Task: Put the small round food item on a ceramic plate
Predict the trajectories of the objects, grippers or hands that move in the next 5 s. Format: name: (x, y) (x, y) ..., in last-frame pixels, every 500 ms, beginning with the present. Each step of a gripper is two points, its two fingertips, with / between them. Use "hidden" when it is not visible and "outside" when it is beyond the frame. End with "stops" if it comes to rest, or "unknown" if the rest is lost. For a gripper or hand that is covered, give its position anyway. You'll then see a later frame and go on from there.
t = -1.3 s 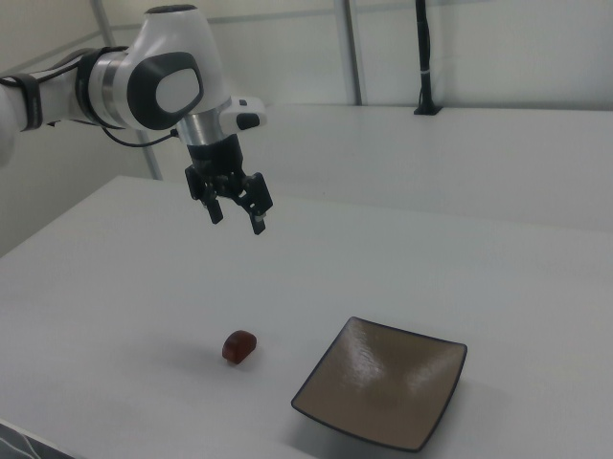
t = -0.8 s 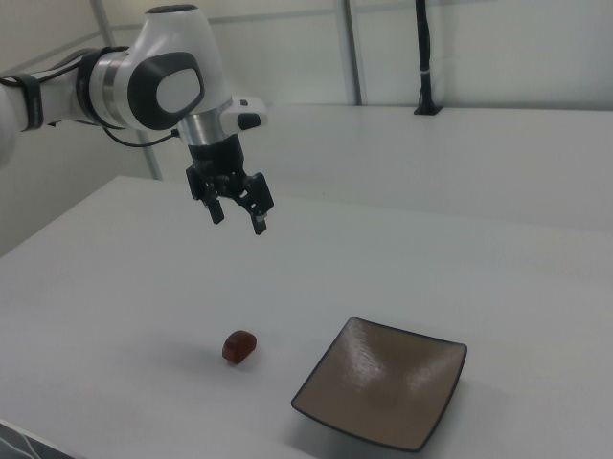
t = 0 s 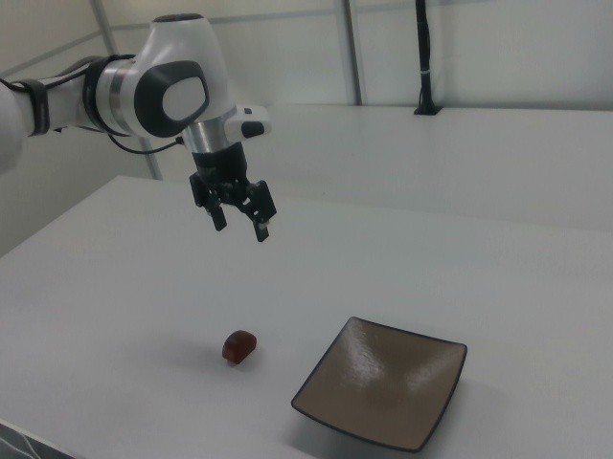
small reddish-brown food item: (239, 347) (239, 347) (239, 347) (239, 347) (240, 347) (254, 337) (269, 327) (283, 317) (315, 338) (348, 359) (373, 376)
gripper: (263, 239)/(225, 229) (266, 275)/(229, 265) (251, 315)/(214, 305) (250, 346)/(214, 335) (254, 349)/(219, 339) (244, 350)/(233, 347) (240, 336)/(232, 333) (292, 322)/(284, 319) (358, 345)/(348, 342) (381, 365)/(369, 361) (396, 371)/(352, 357)

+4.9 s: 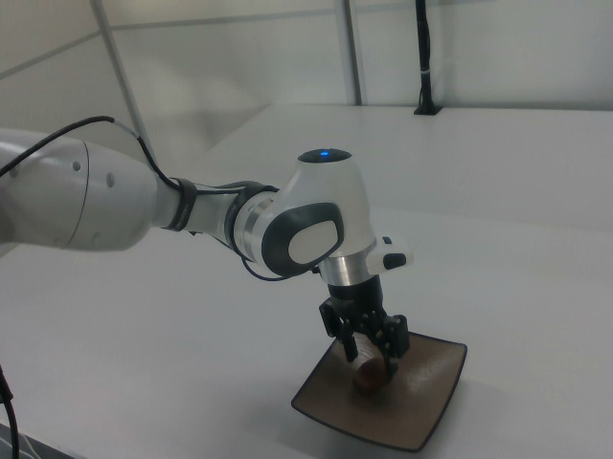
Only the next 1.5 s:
gripper: (392, 372)/(356, 361) (397, 361)/(351, 347) (350, 287)/(305, 277) (277, 234)/(235, 227)

